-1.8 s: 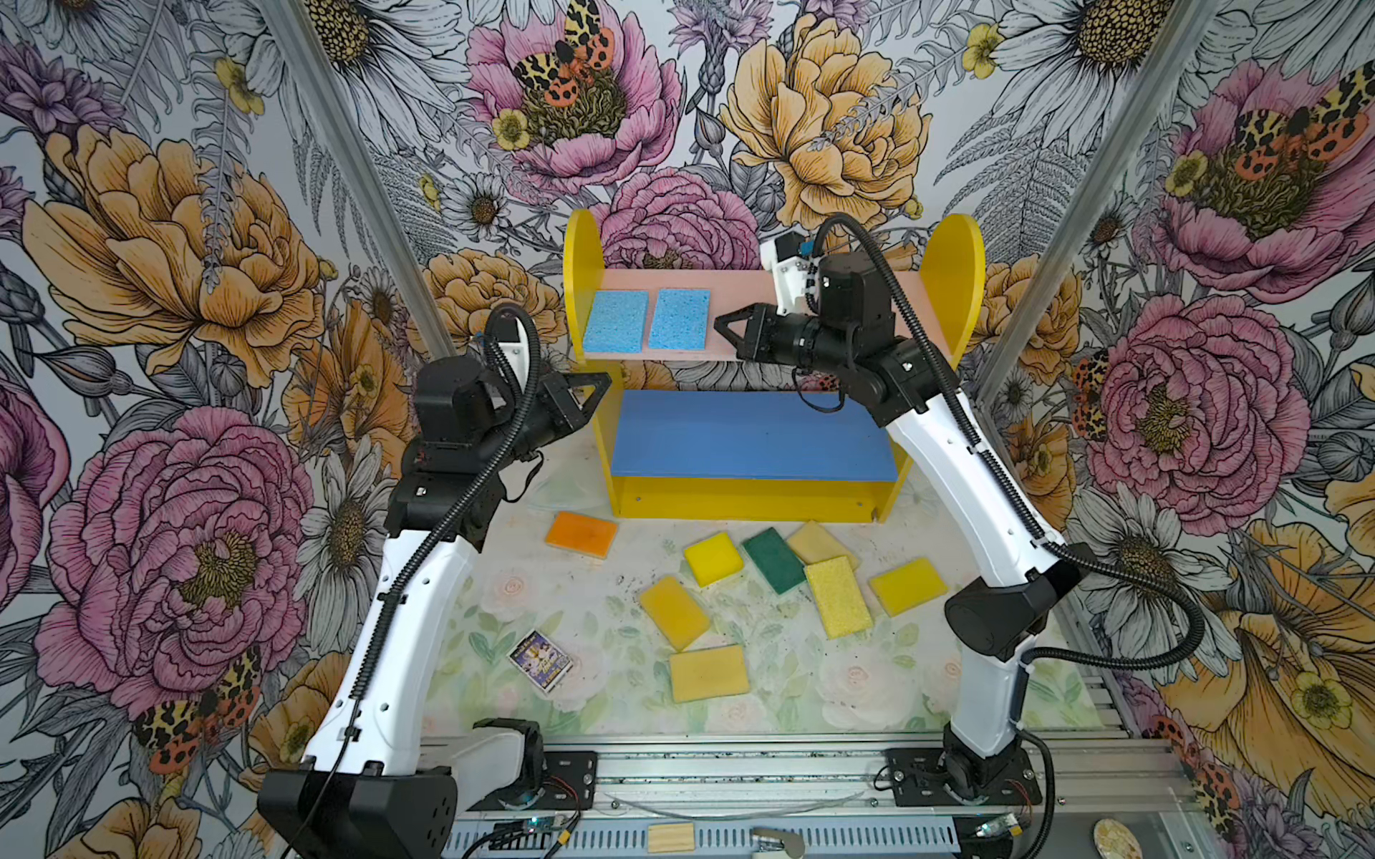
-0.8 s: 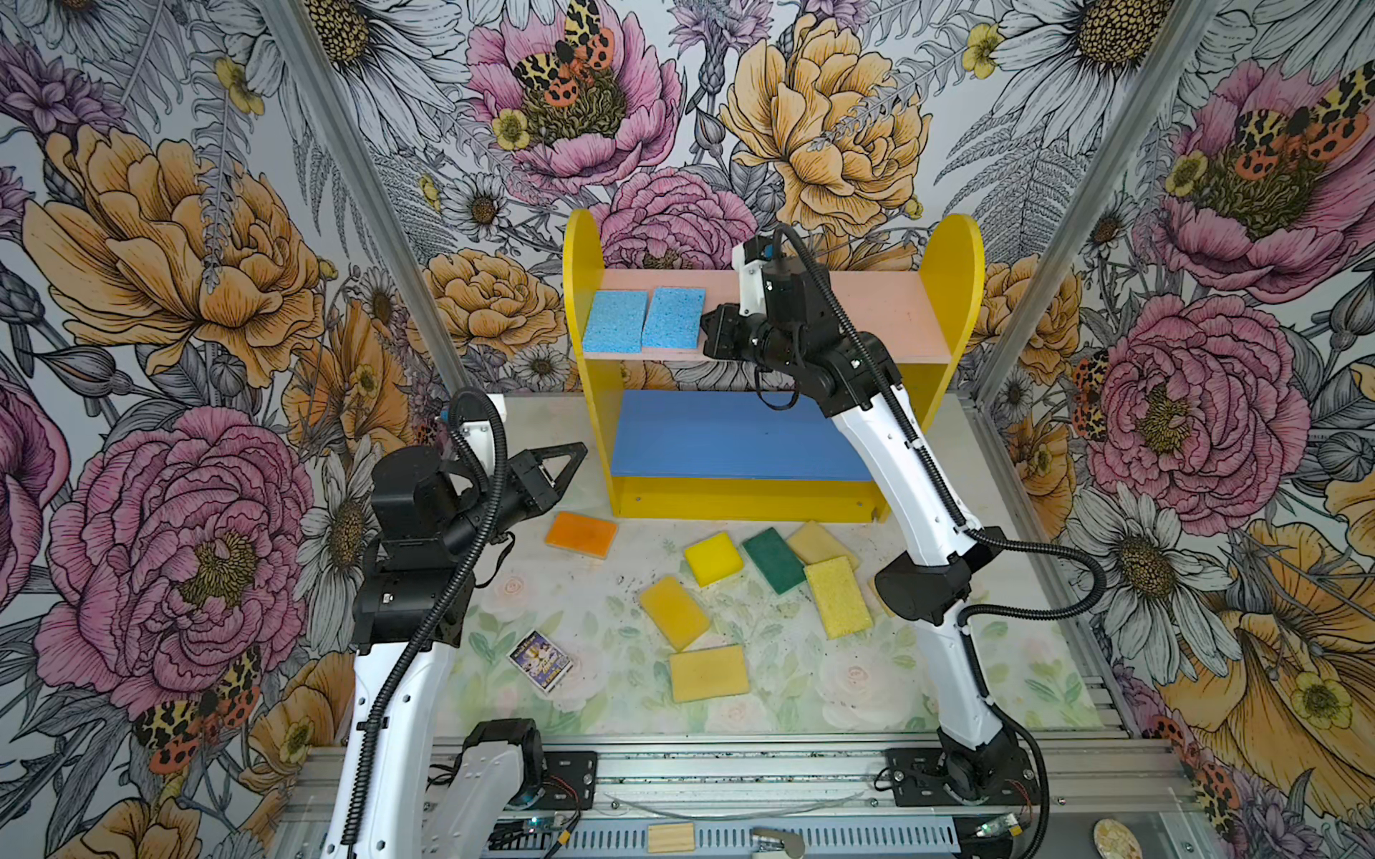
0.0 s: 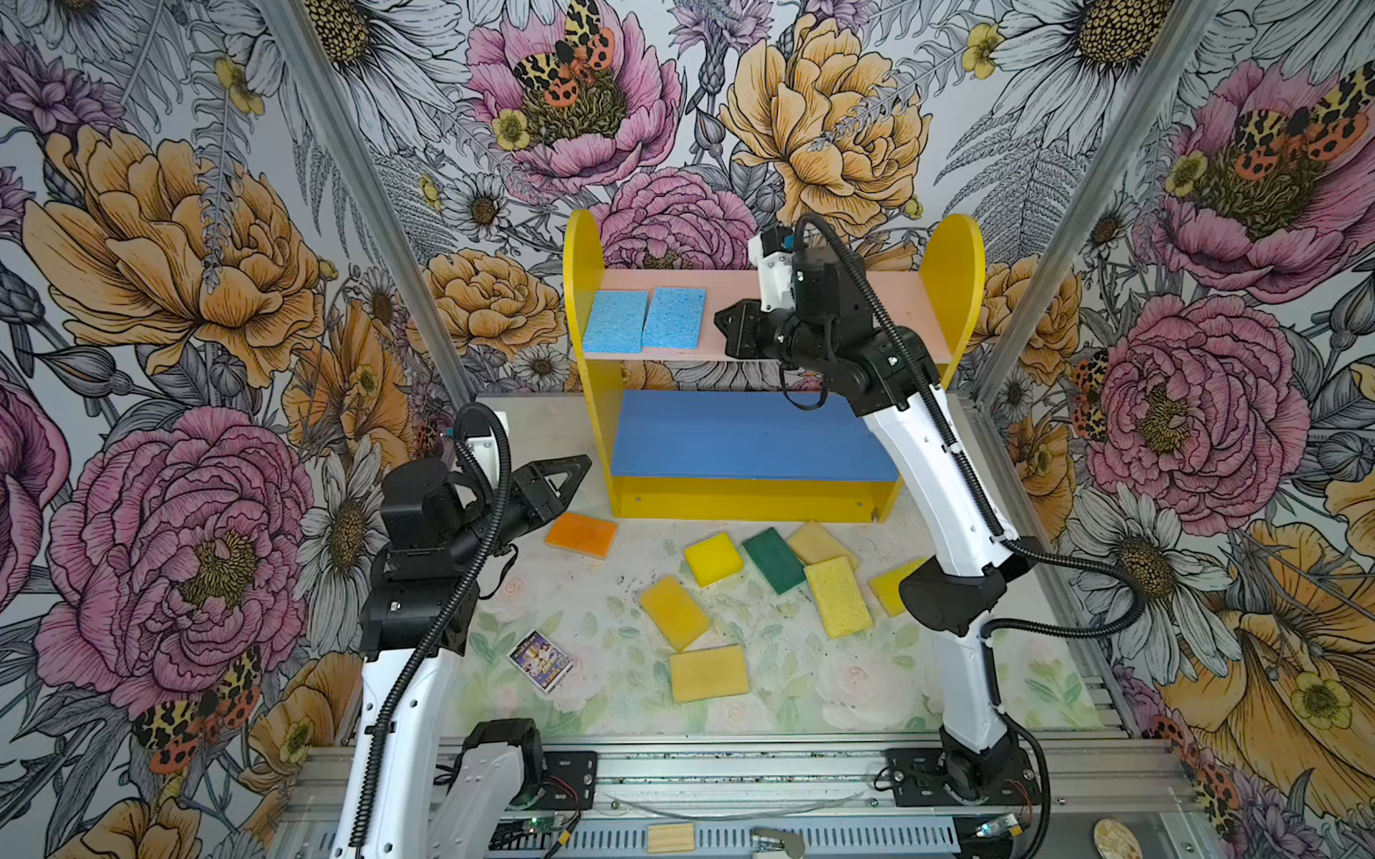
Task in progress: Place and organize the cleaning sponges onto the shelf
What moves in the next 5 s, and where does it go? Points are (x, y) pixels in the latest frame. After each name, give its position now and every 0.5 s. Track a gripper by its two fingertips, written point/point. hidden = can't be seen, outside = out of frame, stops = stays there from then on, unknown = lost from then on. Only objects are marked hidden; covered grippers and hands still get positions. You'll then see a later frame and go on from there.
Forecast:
bright yellow square sponge: (713, 558) (713, 558) (713, 558) (713, 558) (711, 557) (712, 552) (704, 556) (698, 576) (700, 576) (687, 539) (689, 528)
robot's left gripper: (576, 467)/(588, 460) (605, 558)/(628, 541) (636, 618)/(668, 595) (624, 606)/(653, 579) (606, 601)/(631, 572) (607, 604)/(634, 575) (638, 595)/(667, 571) (673, 570)/(695, 556) (690, 561)/(696, 556) (675, 526)/(678, 521) (675, 512)/(677, 507)
robot's right gripper: (715, 317)/(719, 318) (756, 480)/(781, 471) (733, 611)/(767, 604) (713, 575)/(739, 595) (703, 561)/(720, 579) (715, 570)/(715, 571) (713, 566)/(714, 566) (713, 587)/(714, 587) (715, 589)/(717, 588) (721, 558)/(742, 556) (703, 555)/(724, 554)

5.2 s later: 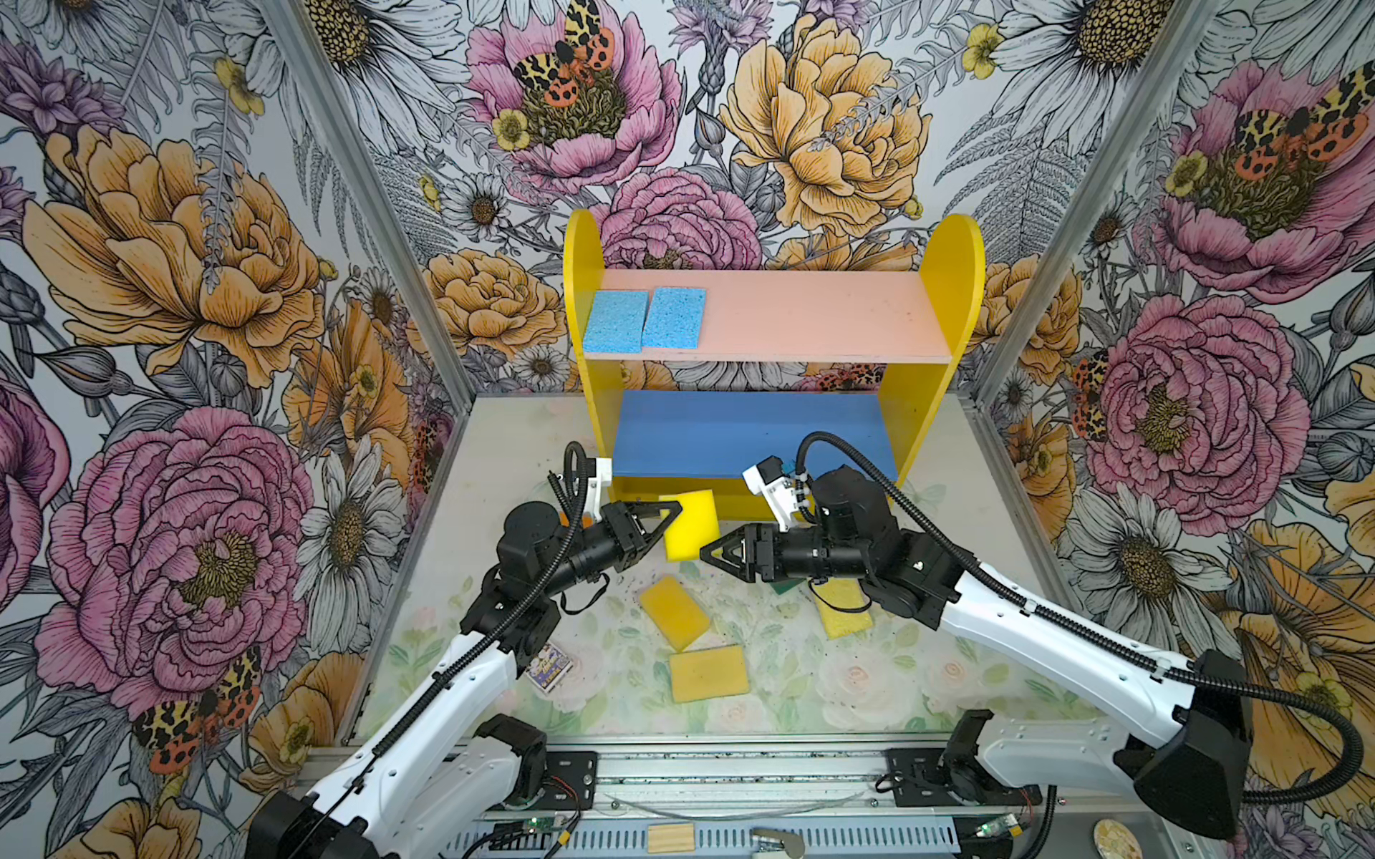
bright yellow square sponge: (690, 524) (701, 479) (713, 434) (737, 329) (738, 306) (724, 307) (728, 314) stops
robot's left gripper: (678, 511)/(680, 507) (683, 510)/(685, 505) (606, 513)/(623, 495) (601, 543)/(623, 523) (601, 552)/(626, 532) (601, 553)/(626, 532) (600, 554)/(626, 533) (600, 556)/(626, 534) (599, 556)/(625, 535) (600, 560)/(626, 539) (626, 605)/(659, 582)
robot's right gripper: (702, 552)/(722, 552) (703, 542)/(708, 542) (716, 486)/(718, 486) (741, 351)/(743, 352) (741, 320)/(745, 322) (728, 322)/(744, 329) (732, 316)/(756, 327) (737, 318)/(763, 330) (729, 318)/(755, 331) (762, 328)/(792, 340) (786, 521)/(816, 527)

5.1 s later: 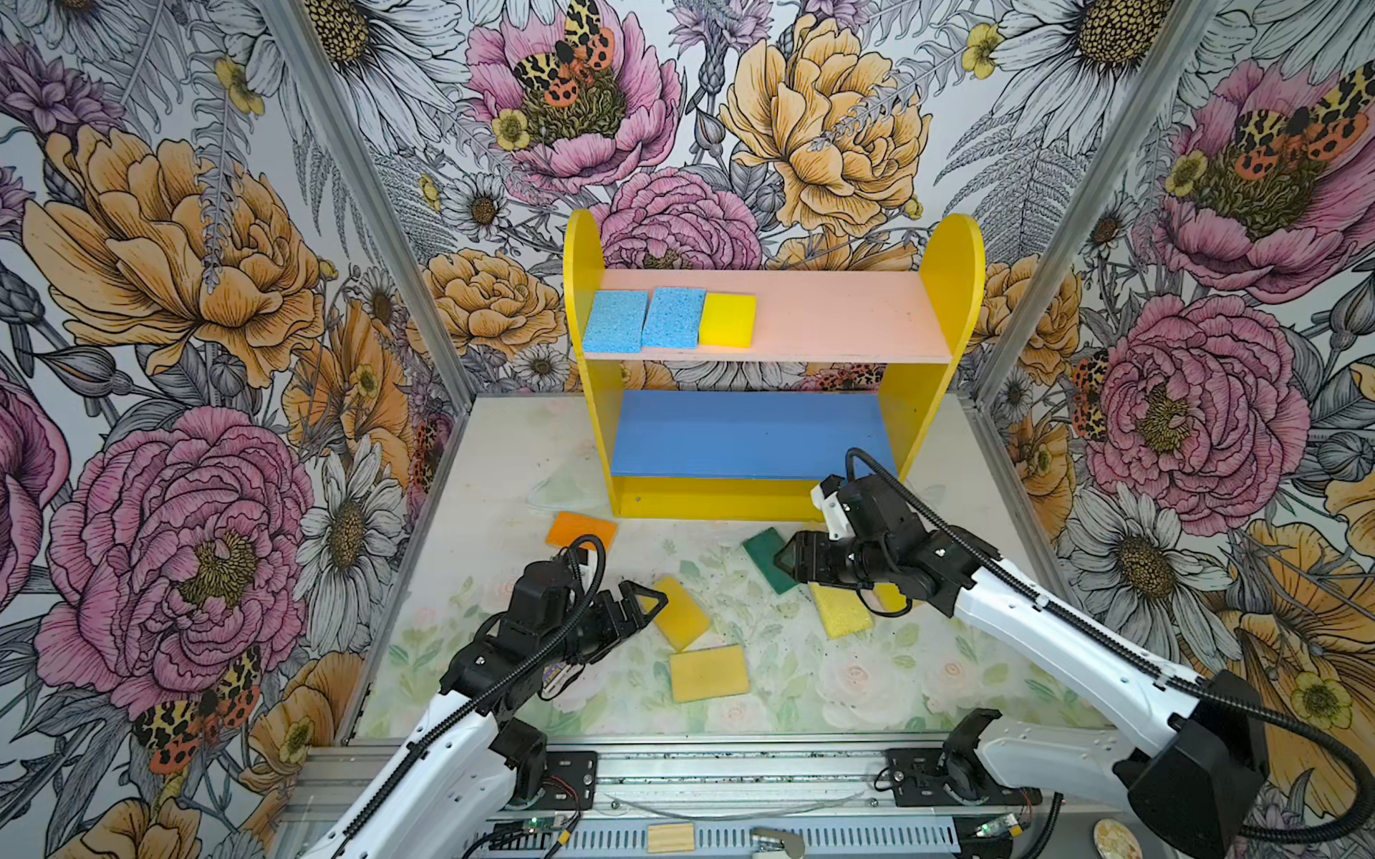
golden yellow rectangular sponge: (675, 612) (675, 612) (675, 610) (691, 574) (696, 581) (700, 580) (709, 554) (725, 497) (740, 439) (758, 387) (777, 345)
robot's left gripper: (630, 624)/(664, 598) (640, 633)/(661, 610) (656, 616)/(661, 611) (675, 577)/(676, 576) (680, 582)/(682, 581) (685, 577)/(687, 577) (684, 576)/(692, 571) (610, 559)/(639, 539) (596, 577)/(620, 552) stops
robot's right gripper: (775, 559)/(807, 564) (732, 590)/(761, 592) (730, 585)/(759, 587) (724, 589)/(752, 589) (723, 588)/(748, 587) (713, 595)/(735, 593) (721, 592)/(724, 592) (734, 557)/(737, 557) (741, 523)/(744, 523) (783, 383)/(786, 383) (807, 327)/(810, 327)

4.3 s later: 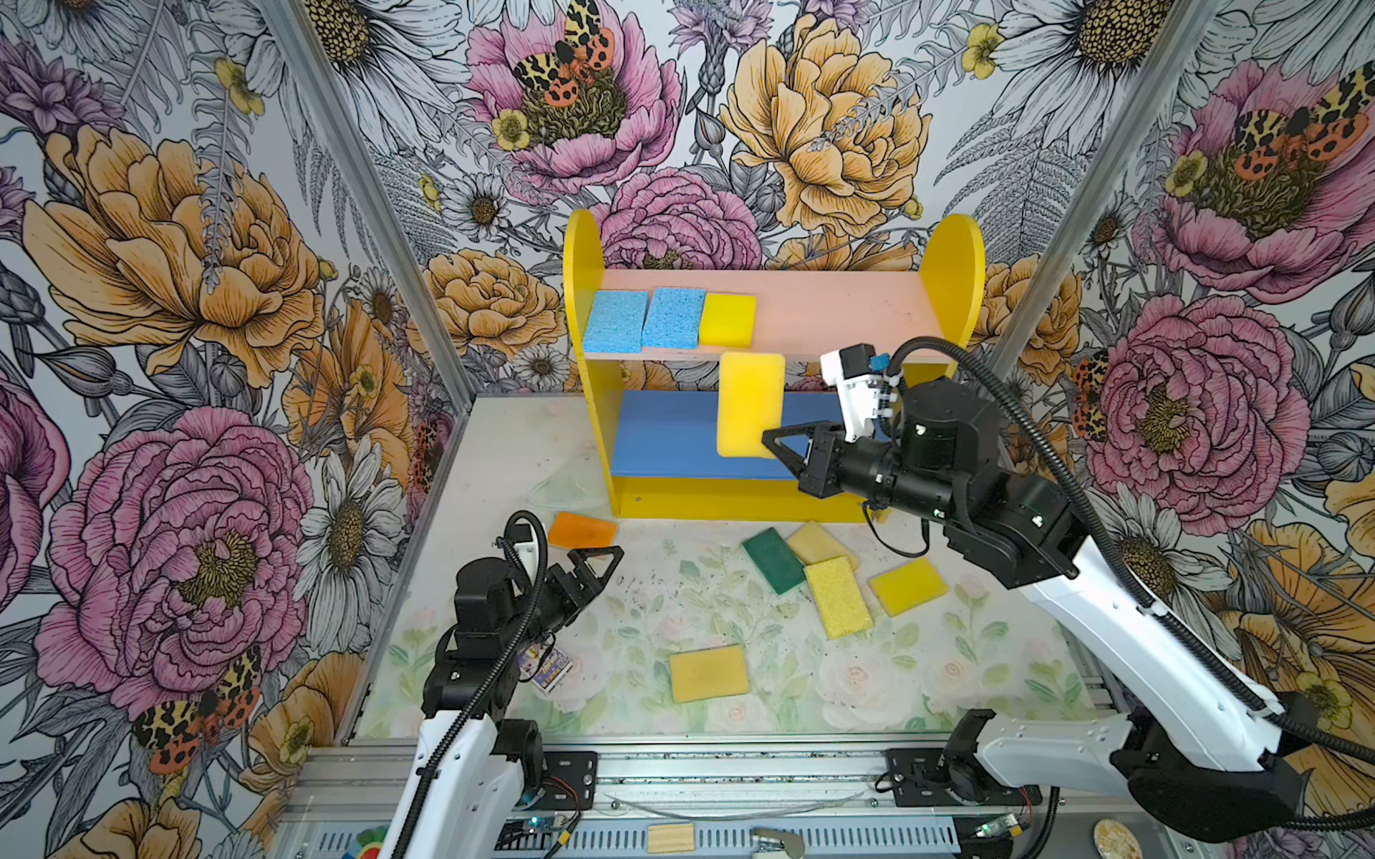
golden yellow rectangular sponge: (750, 404) (769, 362) (789, 320) (788, 301) (787, 301) (785, 303) (783, 308) stops
robot's left gripper: (597, 578)/(620, 551) (597, 577)/(620, 551) (598, 575)/(621, 550) (599, 576)/(621, 550) (599, 576)/(622, 550) (599, 576)/(622, 550) (599, 576)/(622, 550) (599, 576)/(622, 550) (599, 576)/(622, 550) (601, 574)/(624, 552) (627, 588)/(653, 568)
robot's right gripper: (765, 437)/(768, 437) (787, 348)/(791, 348) (814, 324)/(818, 325) (802, 329)/(806, 329) (800, 326)/(806, 328) (794, 324)/(814, 329) (791, 317)/(816, 323) (782, 310)/(807, 317) (788, 306)/(813, 314) (817, 340)/(845, 348) (848, 525)/(880, 534)

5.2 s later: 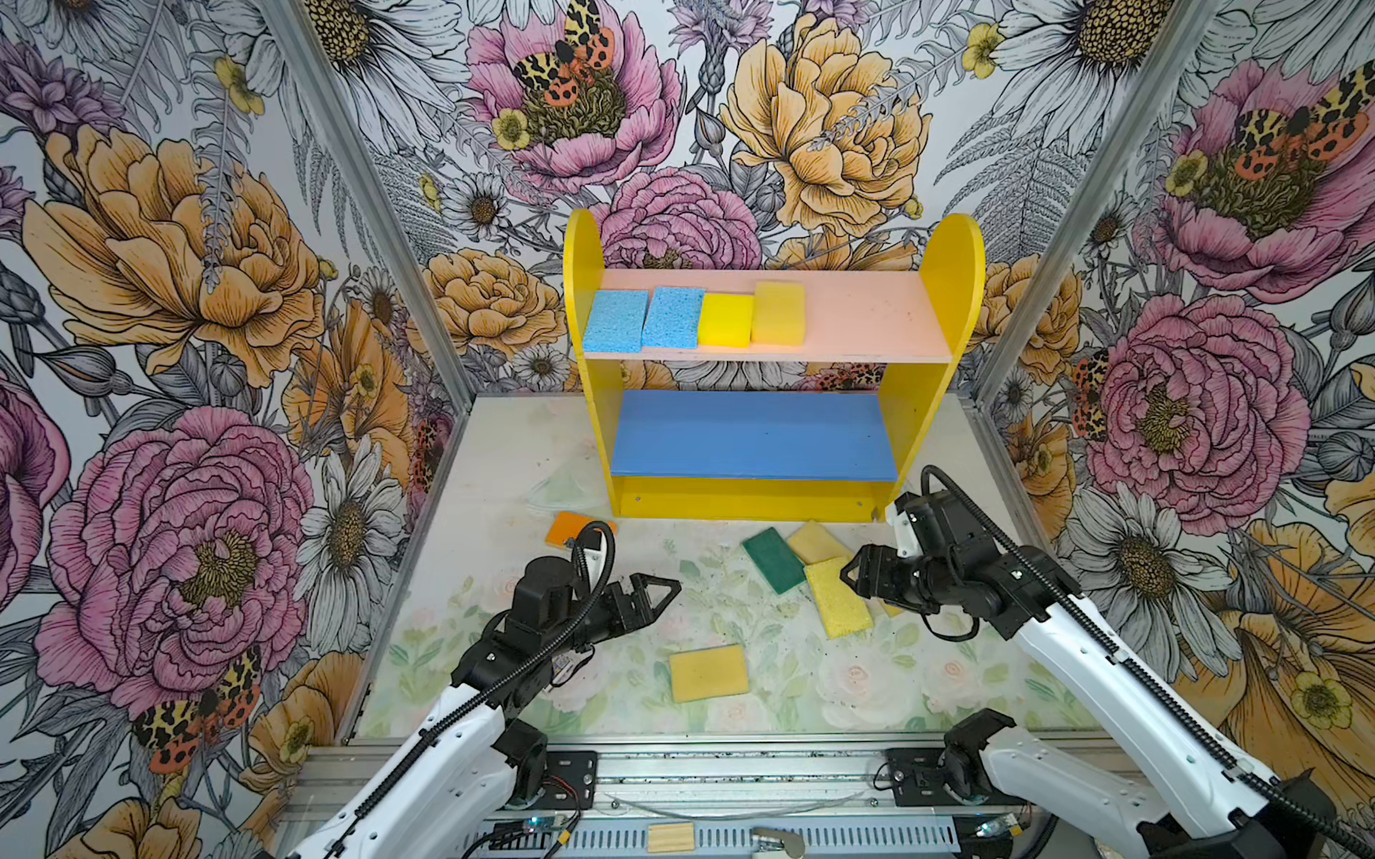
dark green sponge: (773, 560) (773, 560) (773, 560) (774, 560) (775, 560) (765, 569) (753, 580) (750, 577) (756, 567) stops
robot's left gripper: (645, 600)/(678, 586) (675, 624)/(713, 614) (716, 604)/(757, 593) (736, 595)/(771, 580) (750, 583)/(776, 570) (765, 575)/(767, 574) (748, 590)/(750, 590) (734, 586)/(735, 585) (744, 581)/(746, 581) stops
robot's right gripper: (843, 574)/(878, 585) (840, 606)/(879, 618) (829, 596)/(868, 604) (828, 588)/(866, 596) (829, 585)/(867, 592) (830, 588)/(868, 595) (829, 587)/(866, 595) (815, 579)/(845, 588) (797, 574)/(817, 580) (792, 582)/(805, 586) (790, 587)/(798, 590)

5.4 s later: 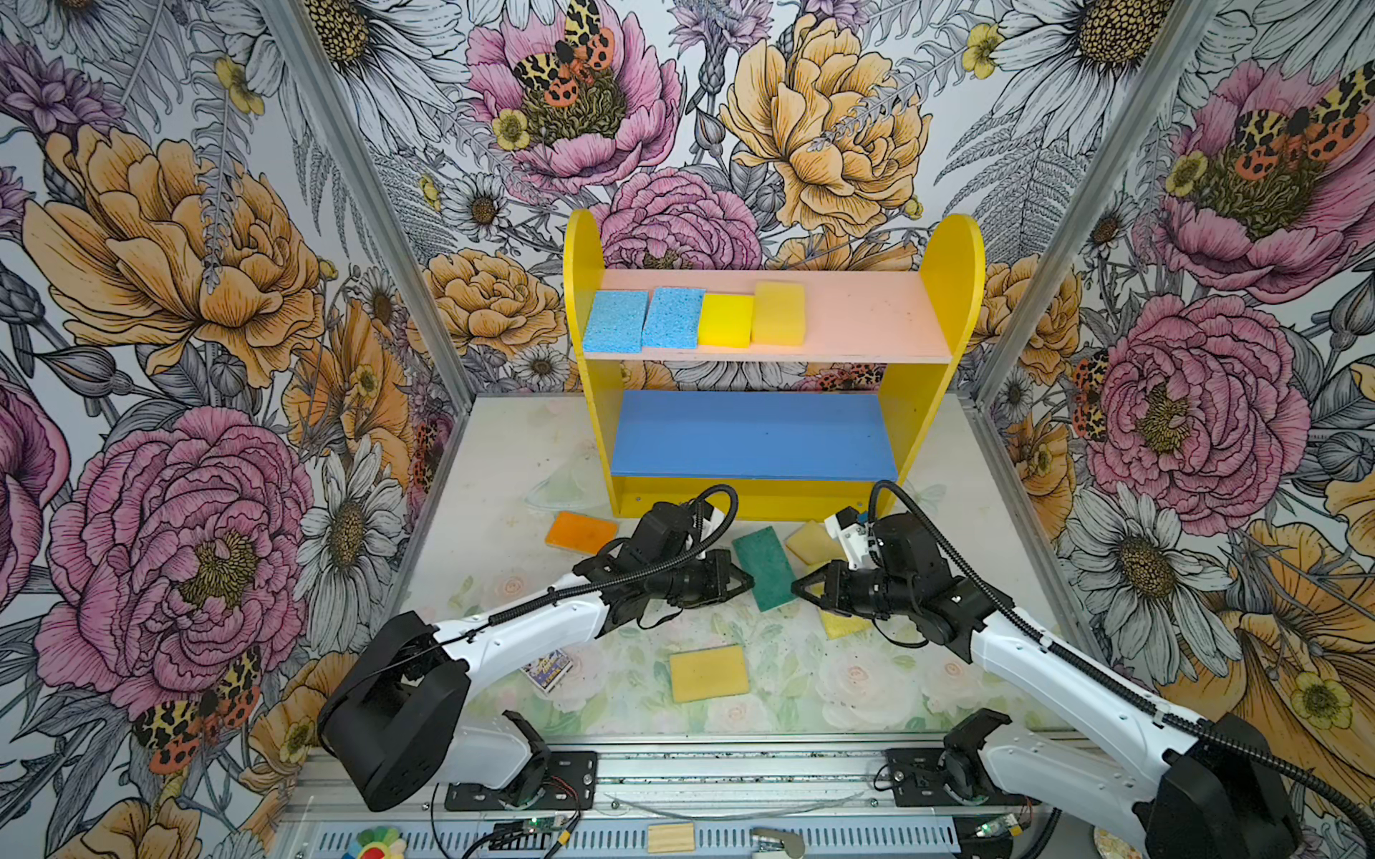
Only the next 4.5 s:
dark green sponge: (767, 567) (767, 569) (772, 506) (784, 365) (844, 290) (838, 296) (834, 299) (834, 314) stops
robot's left gripper: (752, 584)/(754, 583) (734, 579)/(759, 570) (654, 560)/(686, 543) (620, 583)/(650, 562) (615, 594)/(645, 570) (610, 593)/(639, 568) (609, 595)/(638, 568) (609, 594)/(637, 568) (608, 594)/(636, 567) (600, 601)/(631, 570)
robot's right gripper: (792, 589)/(794, 589) (792, 589)/(793, 589) (793, 552)/(794, 553) (816, 400)/(817, 400) (866, 325)/(867, 326) (859, 326)/(861, 327) (855, 326)/(857, 327) (845, 323)/(861, 333) (837, 316)/(858, 329) (849, 325)/(875, 339)

